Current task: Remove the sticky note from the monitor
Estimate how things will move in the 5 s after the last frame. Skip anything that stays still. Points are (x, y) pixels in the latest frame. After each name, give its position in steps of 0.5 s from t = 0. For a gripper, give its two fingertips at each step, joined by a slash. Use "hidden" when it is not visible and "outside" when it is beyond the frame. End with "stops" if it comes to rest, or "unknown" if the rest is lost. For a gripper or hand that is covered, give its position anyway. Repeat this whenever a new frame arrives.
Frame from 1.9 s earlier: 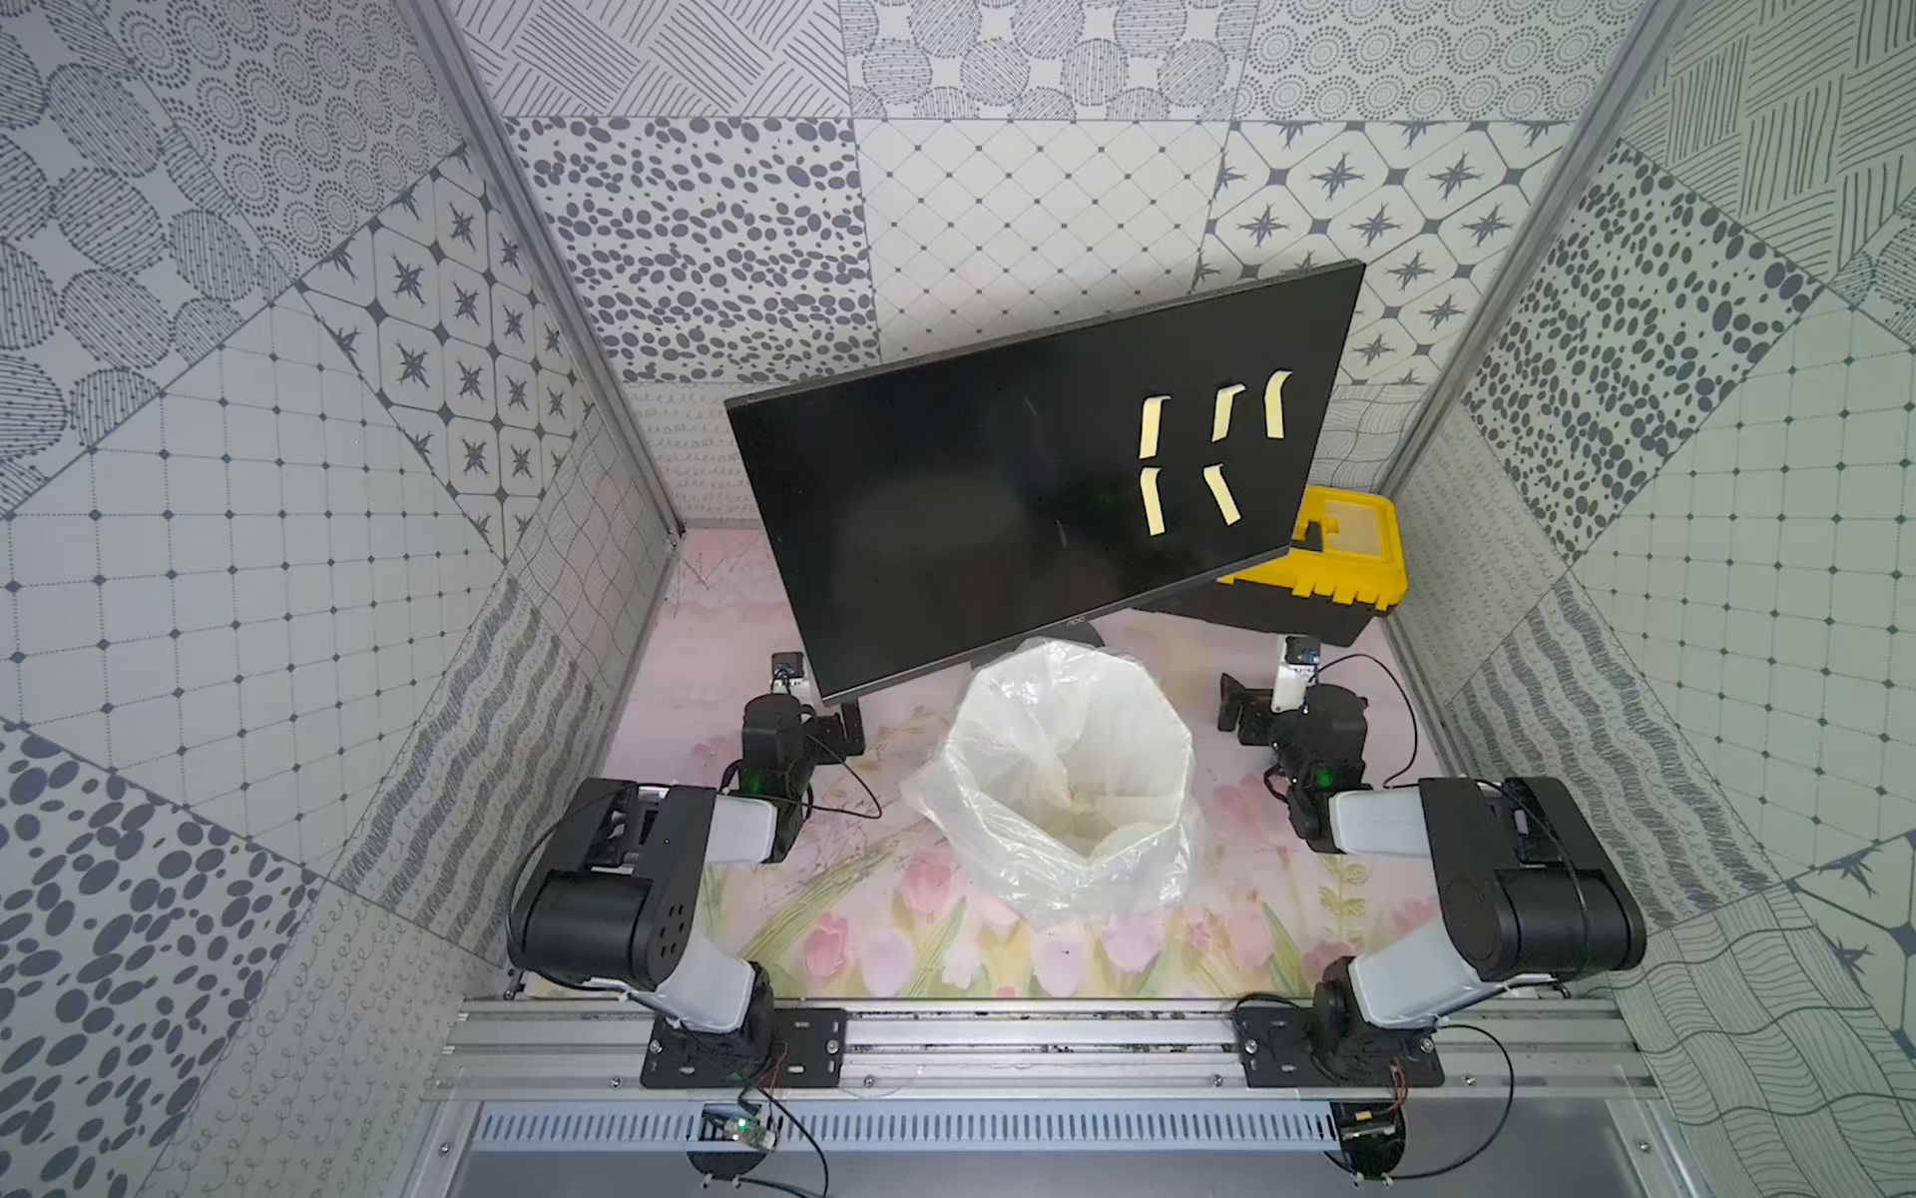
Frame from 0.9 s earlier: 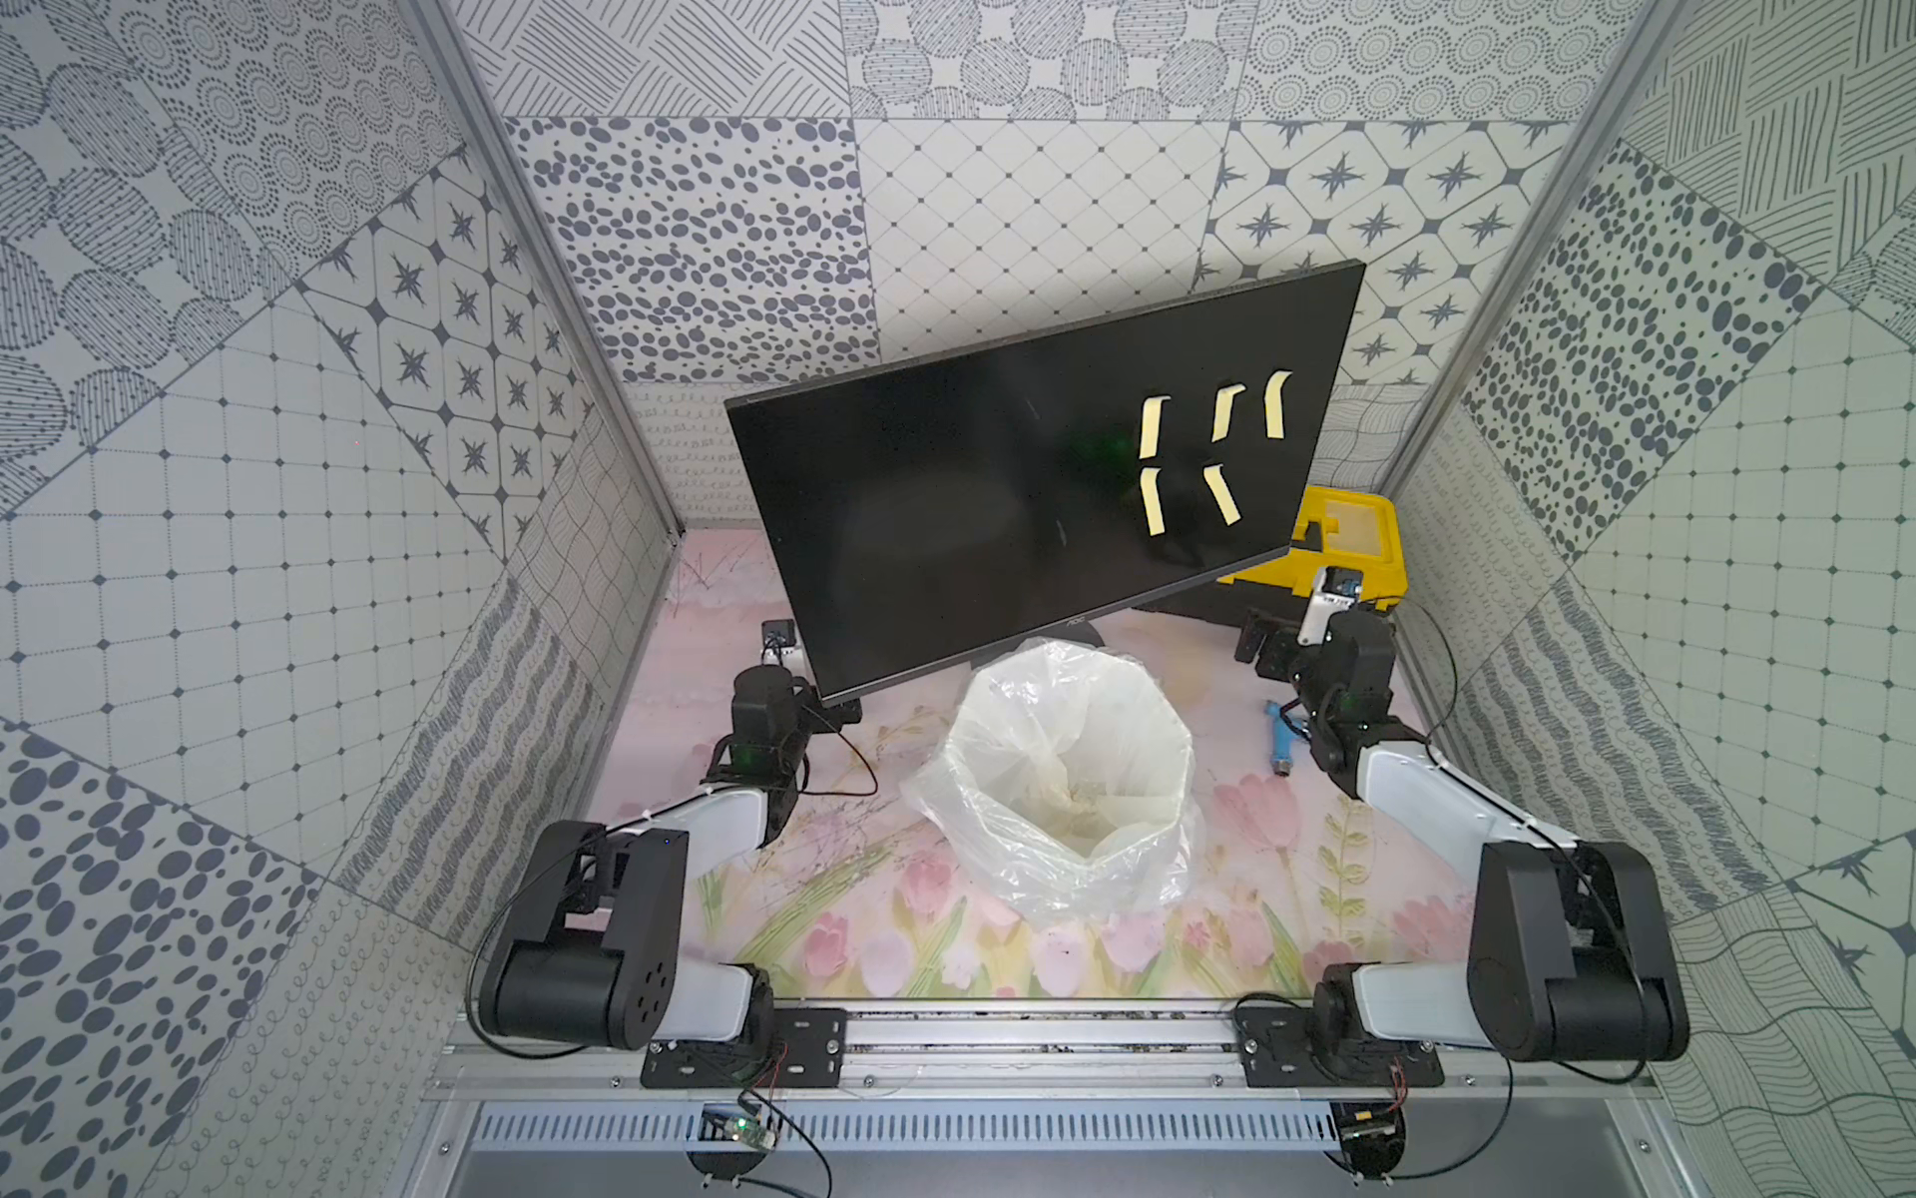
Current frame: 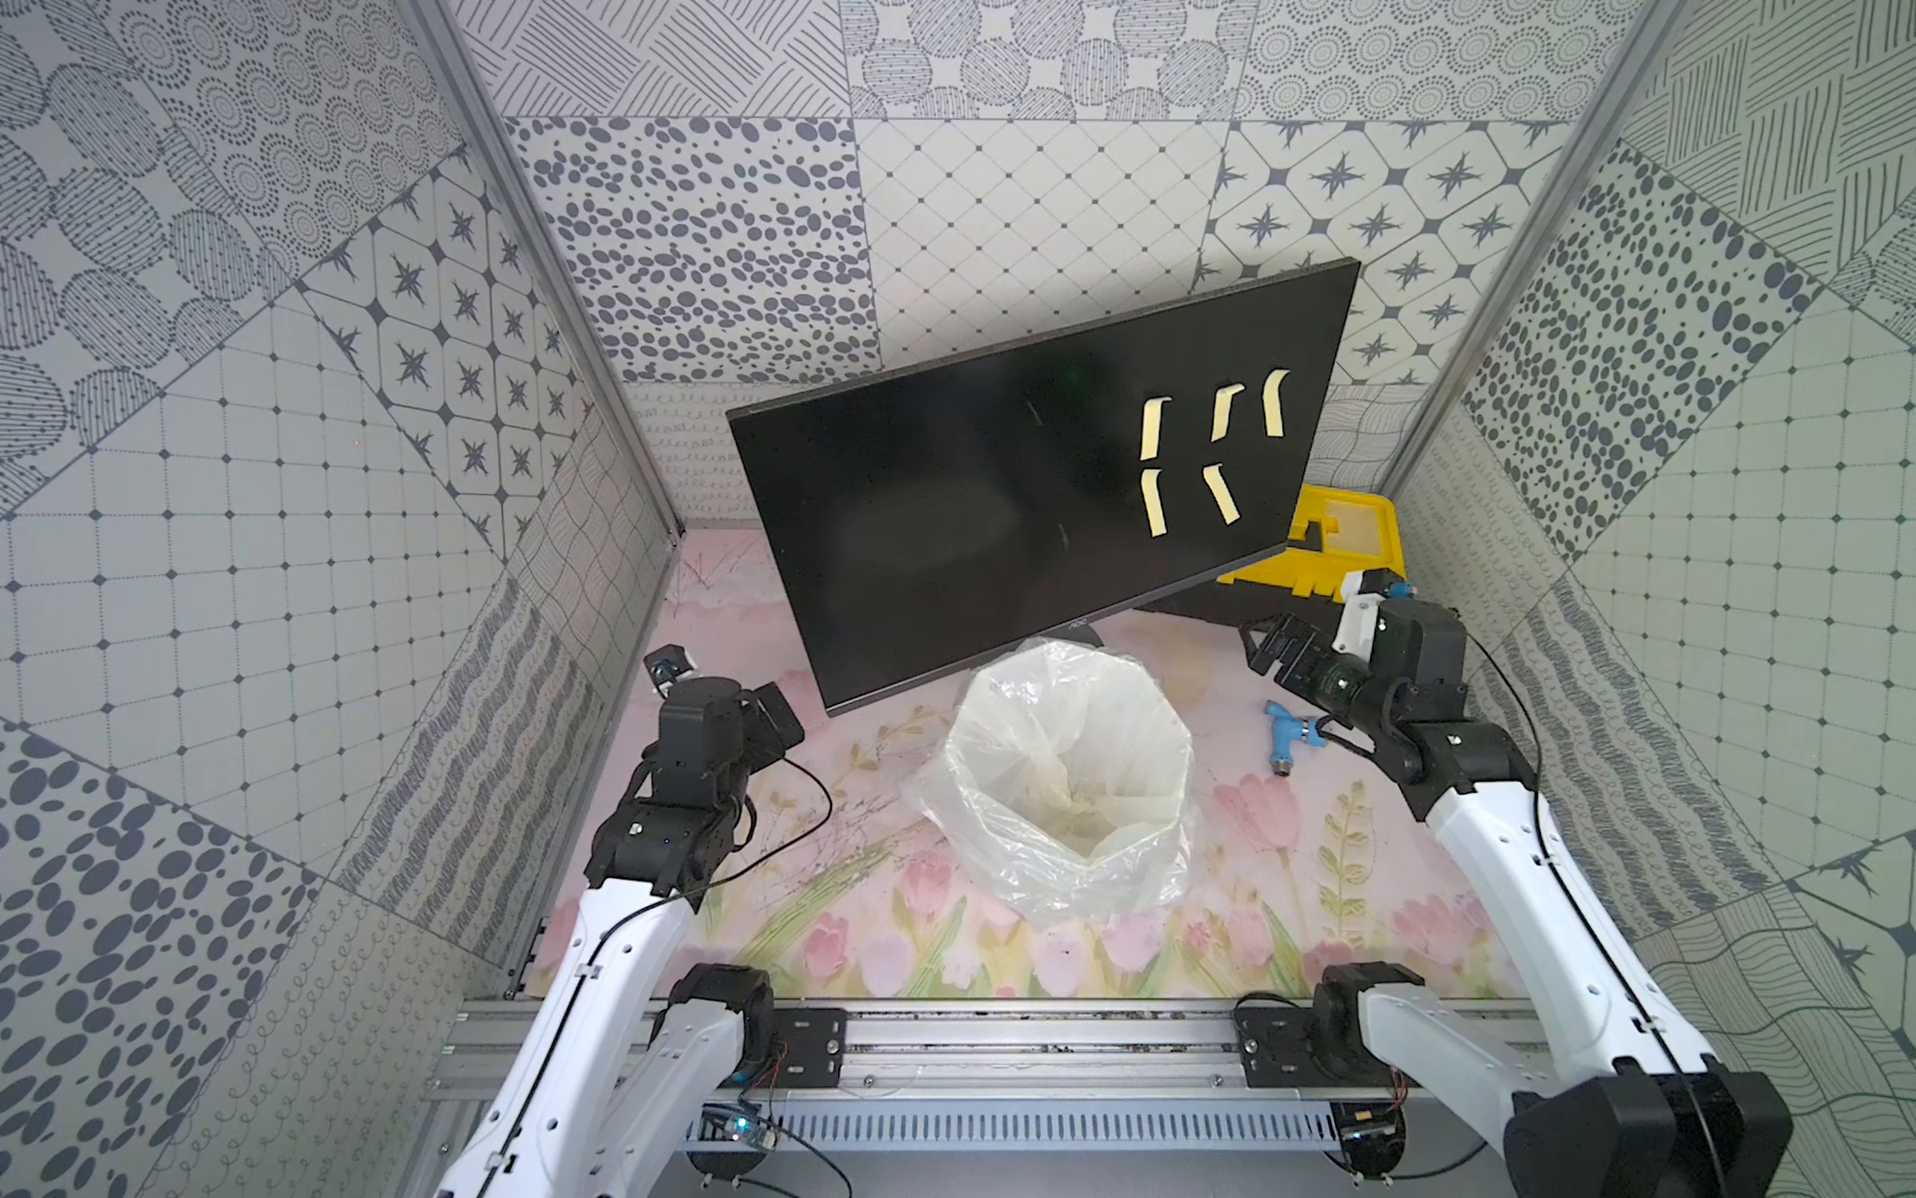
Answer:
yellow sticky note: (1153, 500) (1153, 500) (1153, 500) (1153, 500) (1153, 500) (1150, 500) (1159, 505) (1164, 514) (1162, 533) (1174, 566) hidden
left gripper: (760, 686)/(784, 692) (739, 725)/(763, 749) (784, 737)/(793, 746) (859, 707)/(865, 716) (999, 752)/(1000, 761) (1032, 763)/(1032, 772) stops
right gripper: (1242, 632)/(1278, 620) (1201, 593)/(1234, 581) (1170, 533)/(1203, 530) (1159, 512)/(1186, 509) (1151, 512)/(1171, 504) (1142, 515)/(1156, 508) (1153, 518)/(1160, 512) (1158, 520)/(1164, 514) (1159, 531)/(1165, 524) (1156, 592)/(1162, 583) (1071, 705)/(1074, 699)

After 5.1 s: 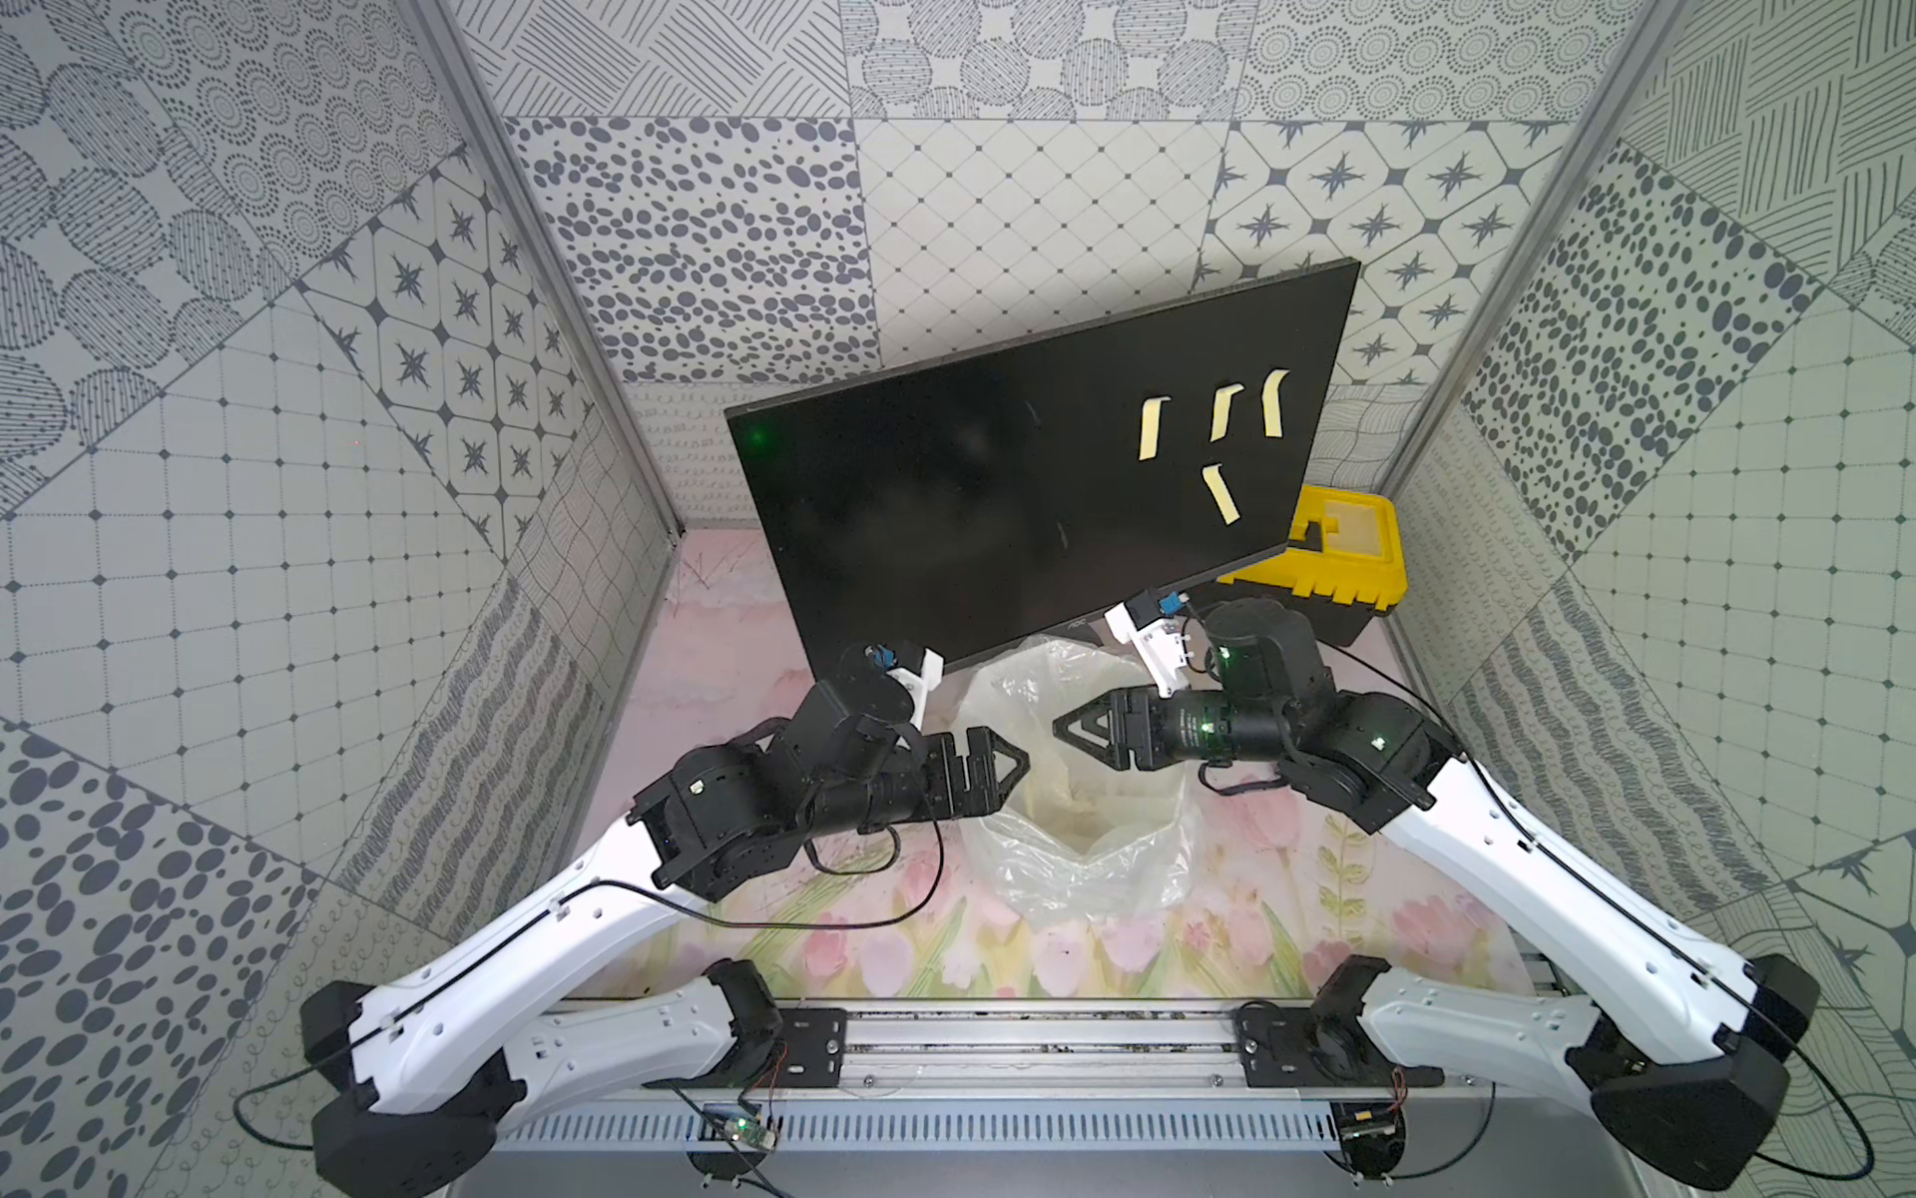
yellow sticky note: (1221, 494) (1221, 494) (1221, 494) (1221, 494) (1221, 494) (1221, 494) (1217, 494) (1216, 494) (1168, 587) (1108, 704) (1060, 797)
right gripper: (1054, 728)/(1057, 722) (1126, 629)/(1135, 623) (1254, 524)/(1278, 524) (1251, 506)/(1275, 509) (1236, 521)/(1257, 509) (1234, 509)/(1247, 489) (1226, 511)/(1238, 492) (1227, 510)/(1234, 501) (1178, 575)/(1183, 568) (1116, 656)/(1119, 648) (1081, 701)/(1086, 692)

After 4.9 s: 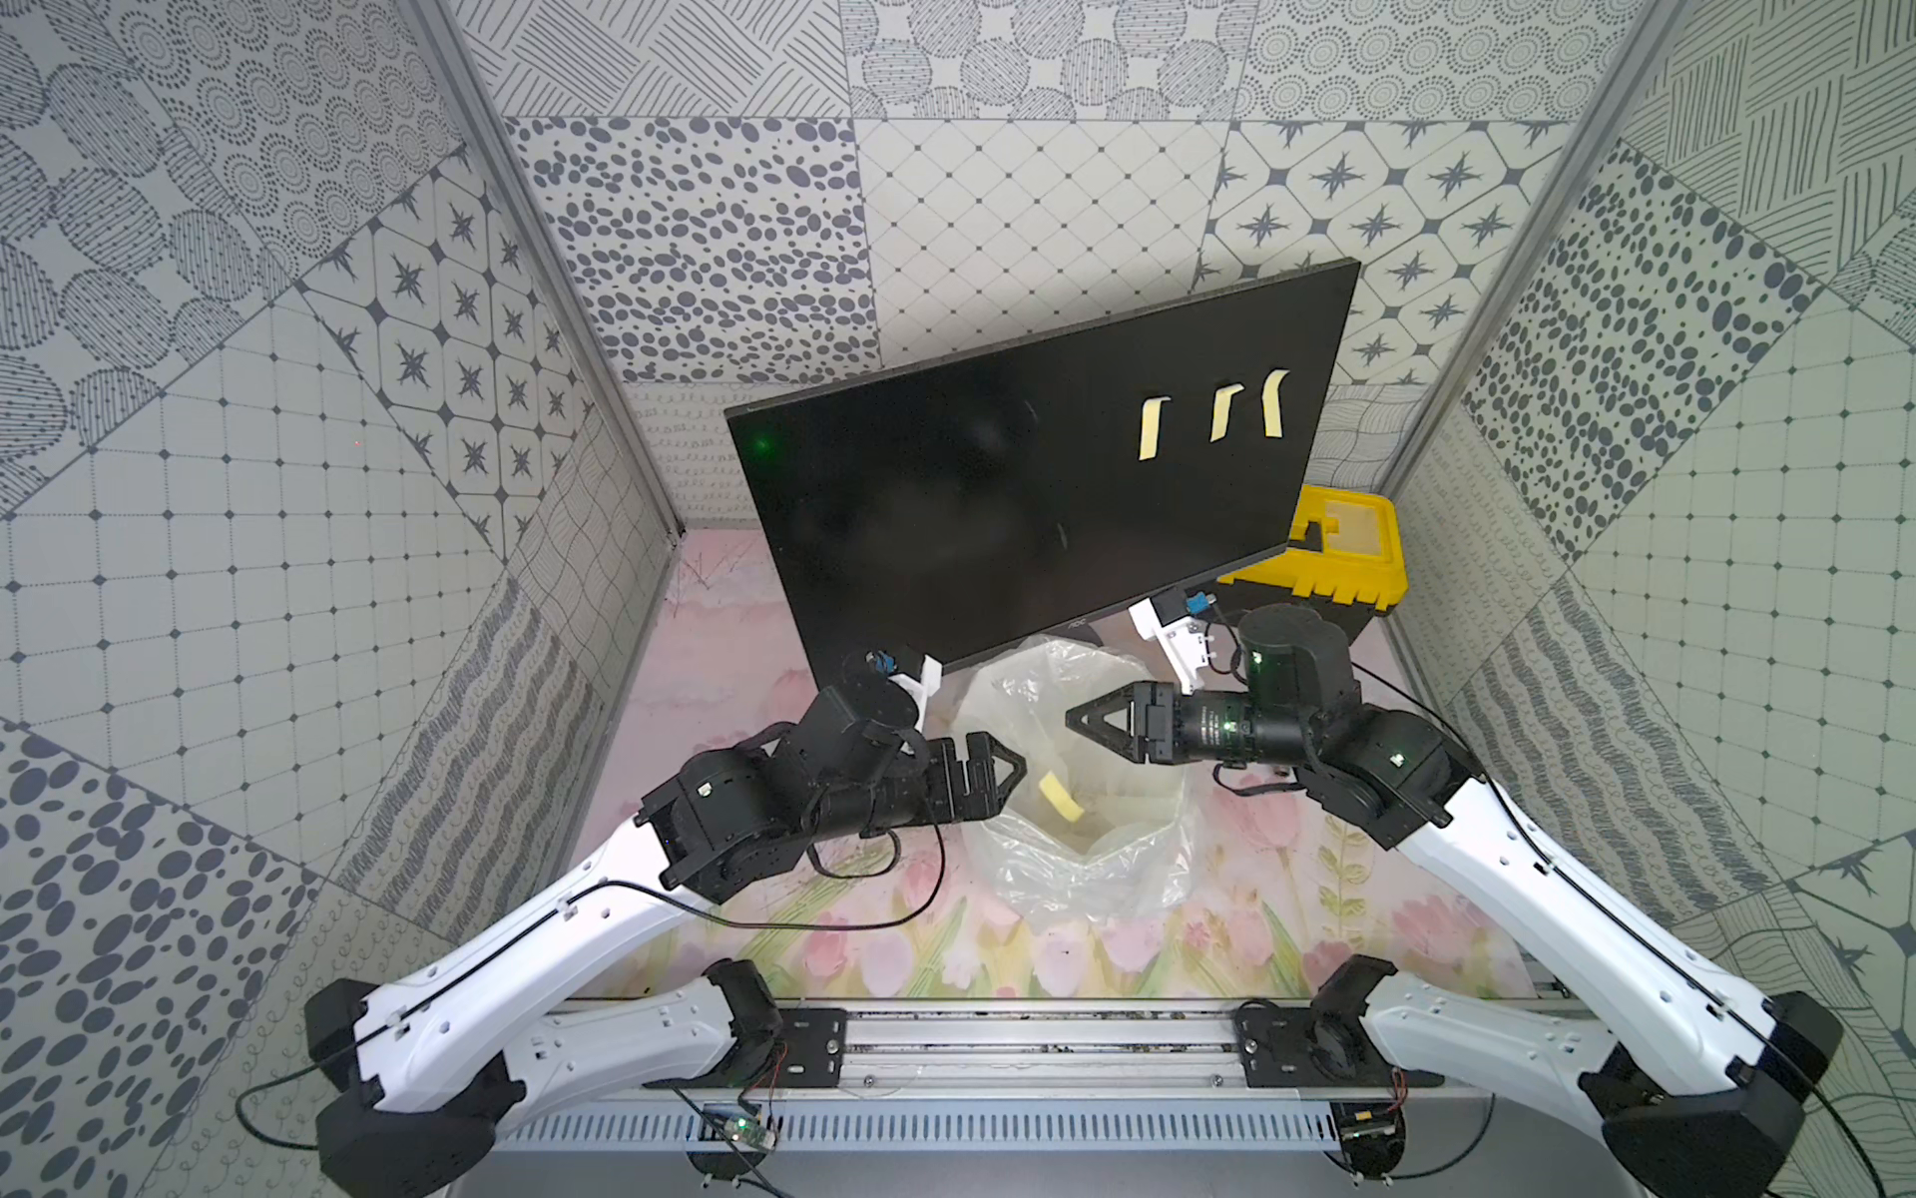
yellow sticky note: (1272, 401) (1272, 401) (1272, 401) (1272, 401) (1272, 401) (1272, 401) (1272, 401) (1223, 477) (1174, 553) (1126, 629) (1084, 815)
right gripper: (1066, 722)/(1069, 713) (1143, 619)/(1154, 610) (1222, 515)/(1235, 501) (1244, 470)/(1256, 448) (1246, 455)/(1257, 433) (1262, 434)/(1271, 416) (1278, 413)/(1284, 398) (1230, 491)/(1236, 479) (1182, 569)/(1188, 560) (1135, 647)/(1140, 641) (1066, 746)/(1072, 734)

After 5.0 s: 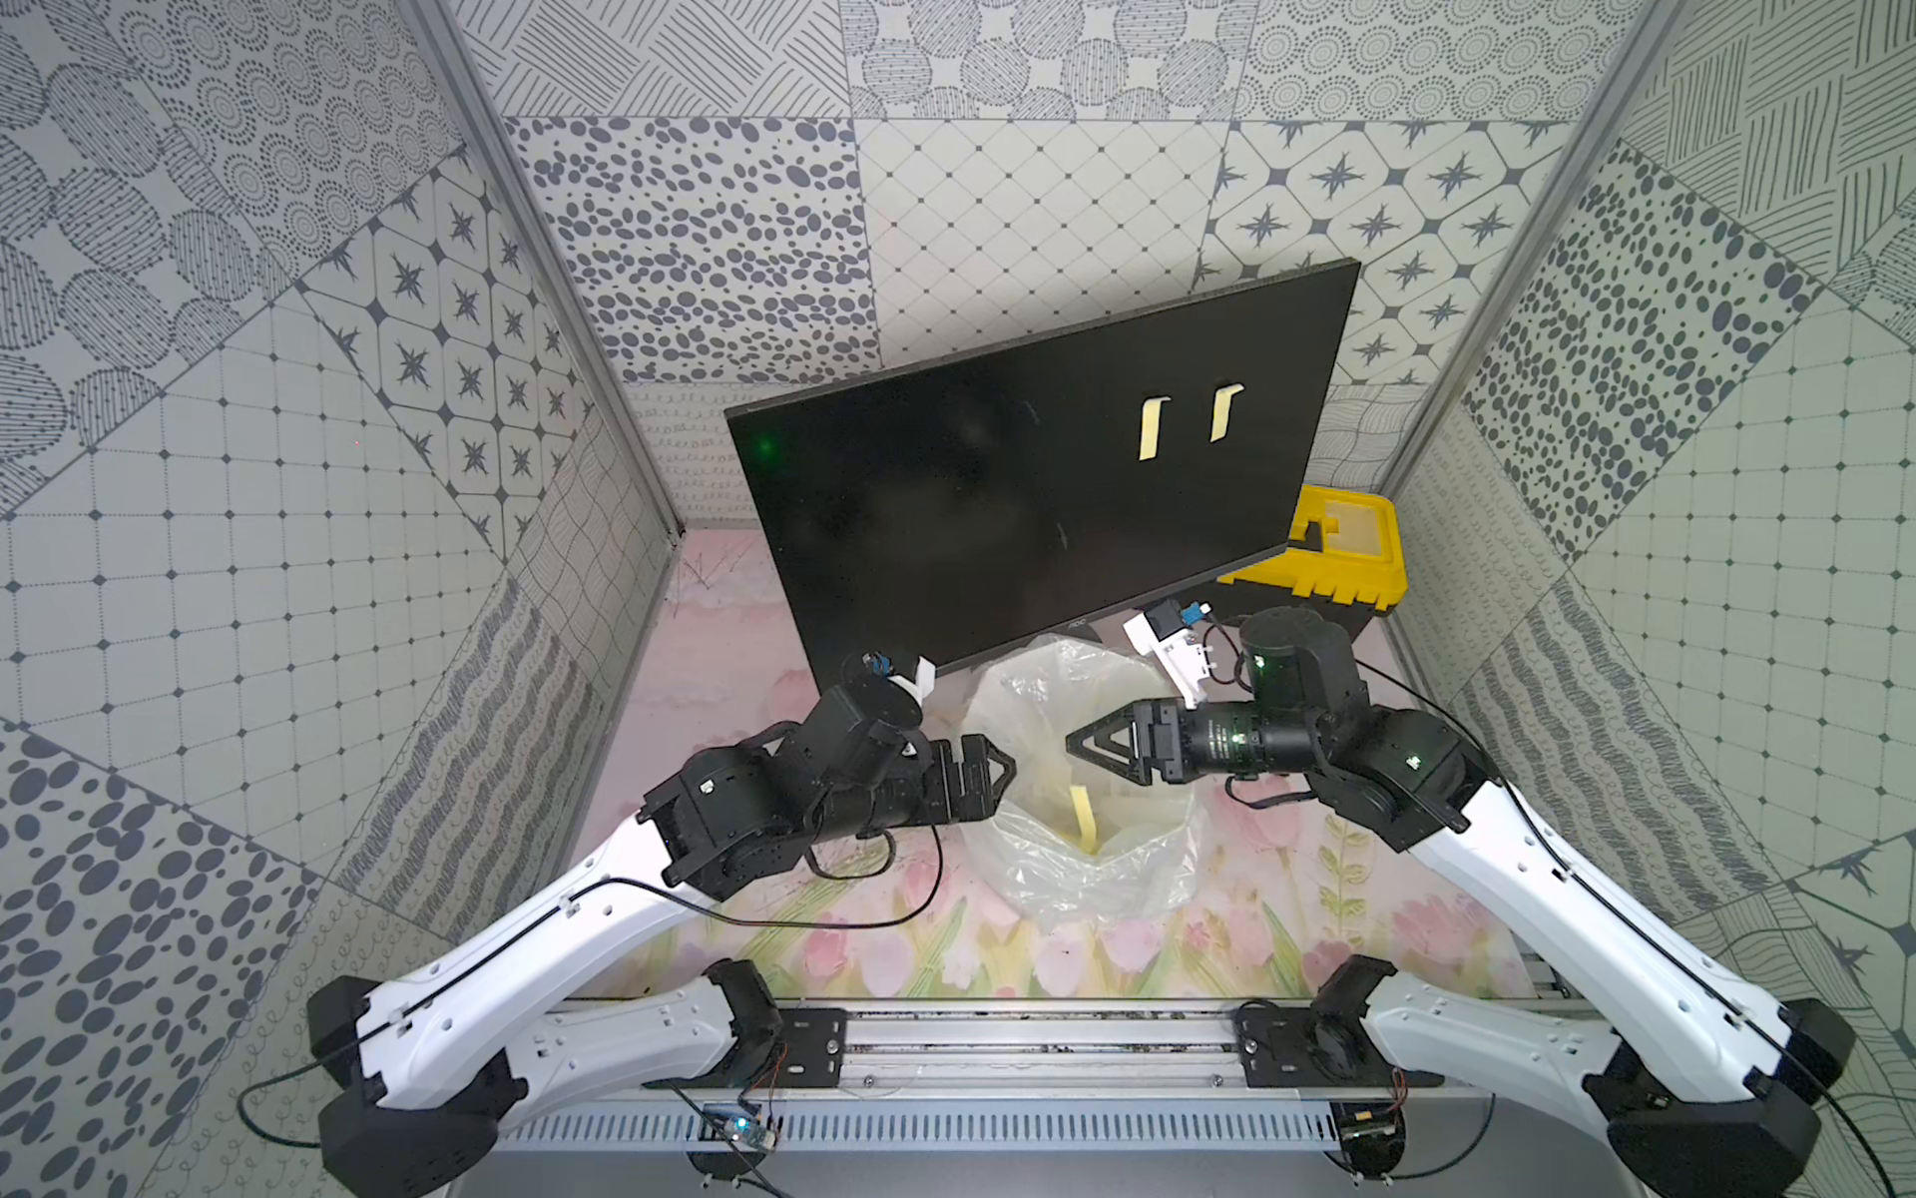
yellow sticky note: (1225, 410) (1225, 410) (1225, 410) (1225, 410) (1225, 410) (1225, 410) (1225, 410) (1225, 410) (1225, 413) (1230, 425) (1223, 455)
right gripper: (1066, 746)/(1072, 734) (1114, 635)/(1120, 626) (1192, 539)/(1206, 517) (1238, 474)/(1255, 445) (1234, 452)/(1249, 426) (1230, 431)/(1242, 407) (1236, 398)/(1250, 379) (1234, 394)/(1242, 386) (1234, 392)/(1240, 389) (1239, 407)/(1245, 403) (1230, 440)/(1236, 434)

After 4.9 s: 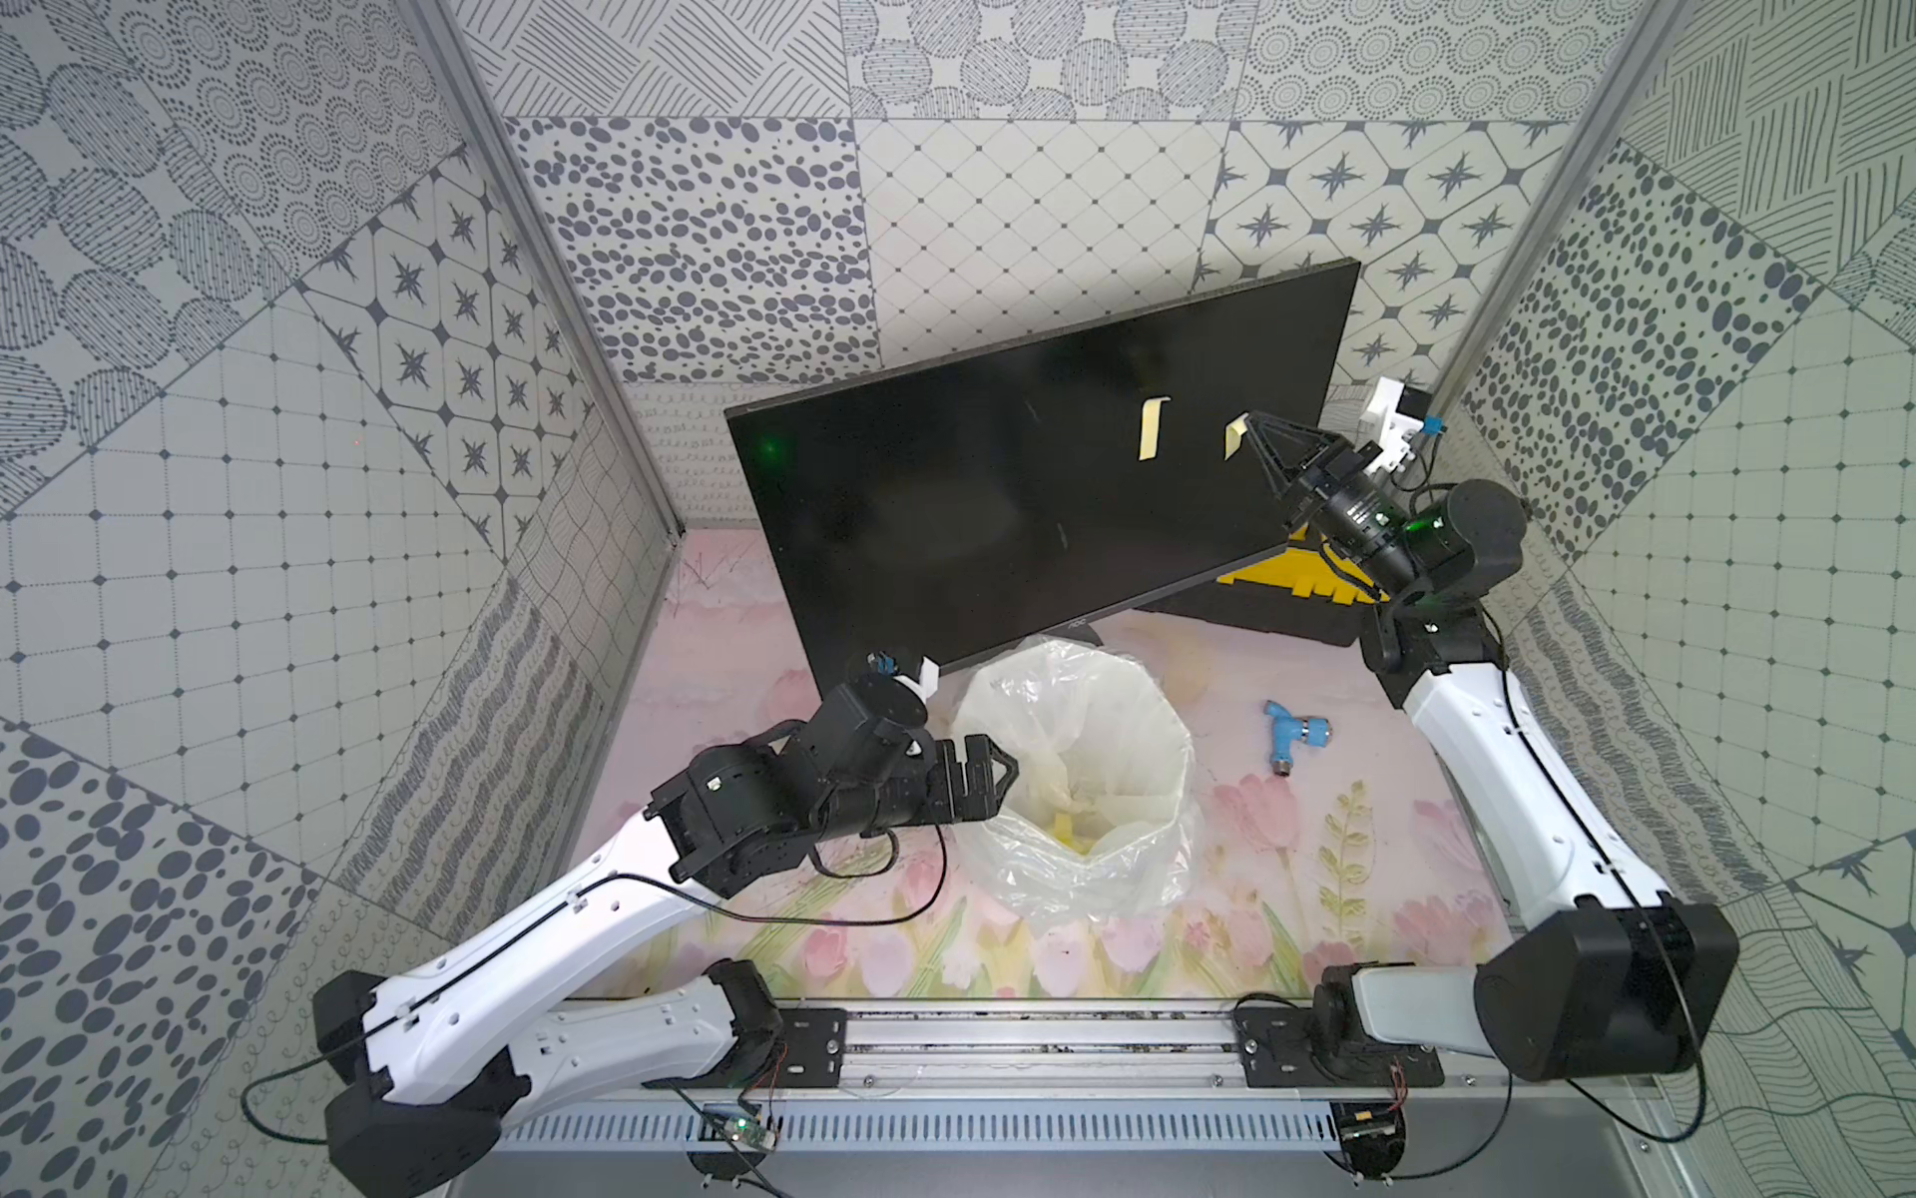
yellow sticky note: (1234, 434) (1181, 536) (1128, 637) (1096, 702) (1086, 701) (1079, 689) (1080, 687) (1084, 689) (1077, 691) (1072, 692) hidden
left gripper: (1018, 764)/(1018, 773) (1017, 765)/(1017, 774) (1016, 766)/(1016, 775) (1013, 763)/(1013, 772) (1002, 737)/(1002, 746) (1093, 764)/(1096, 778) (1105, 739)/(1121, 752) (1090, 698)/(1123, 707) (1085, 695)/(1106, 702) (1086, 701)/(1097, 707) (1098, 740)/(1114, 751)
right gripper: (1242, 419)/(1248, 413) (1181, 521)/(1187, 515) (1120, 622)/(1126, 616) (1086, 689)/(1090, 681) (1077, 689)/(1080, 680) (1070, 672)/(1073, 665) (1070, 668)/(1073, 662) (1072, 668)/(1075, 662) (1087, 646)/(1091, 639) (1111, 614)/(1117, 604) (1158, 546)/(1168, 534)

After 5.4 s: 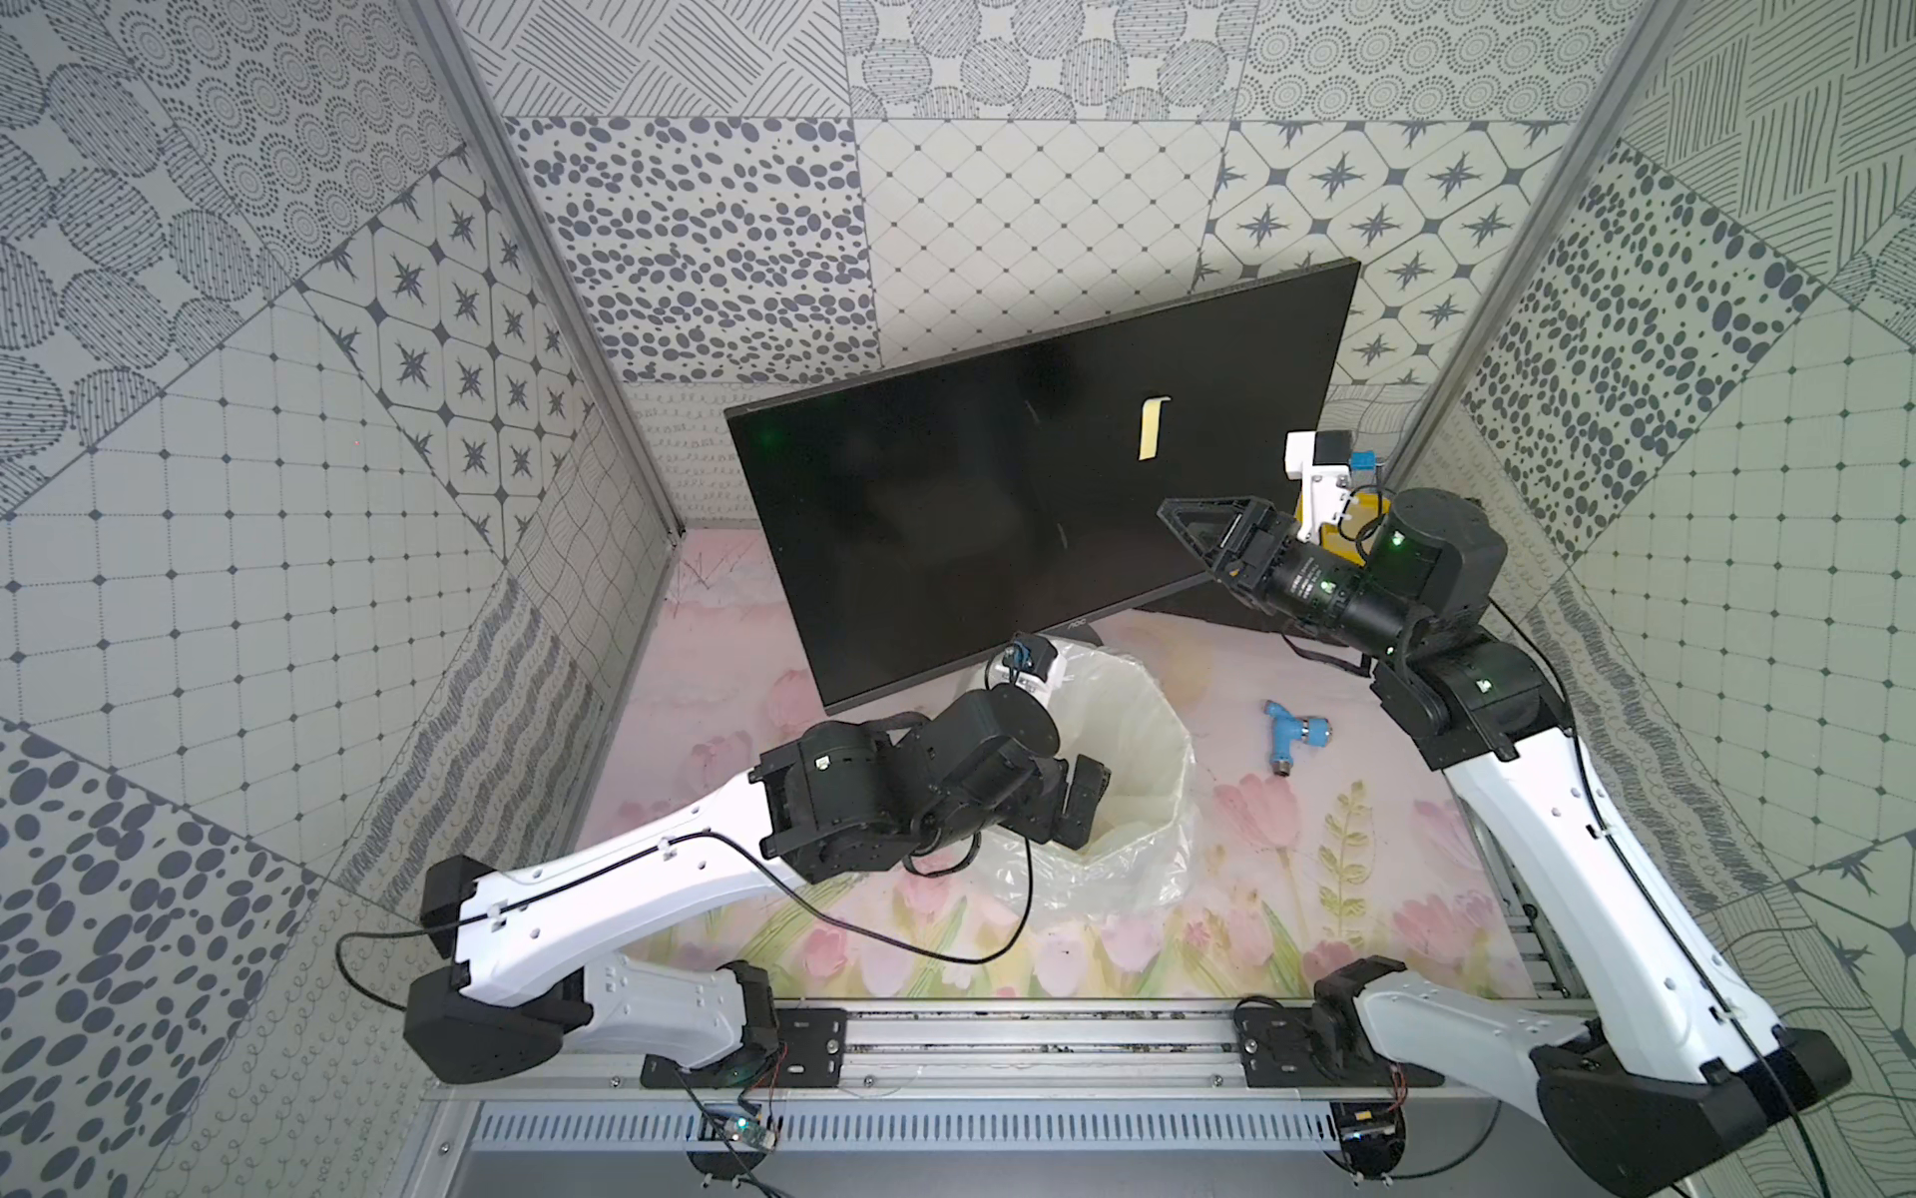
left gripper: (1069, 743)/(1105, 770) (1022, 737)/(1090, 740) (990, 746)/(1065, 739) stops
right gripper: (1156, 512)/(1168, 500) (1188, 455)/(1200, 443) (1173, 436)/(1183, 417) (1168, 422)/(1179, 401) (1166, 404)/(1178, 385) (1163, 395)/(1173, 383) (1161, 396)/(1170, 387) (1160, 397)/(1169, 388) (1160, 402)/(1169, 392) (1169, 418)/(1178, 407) (1174, 428)/(1183, 416)

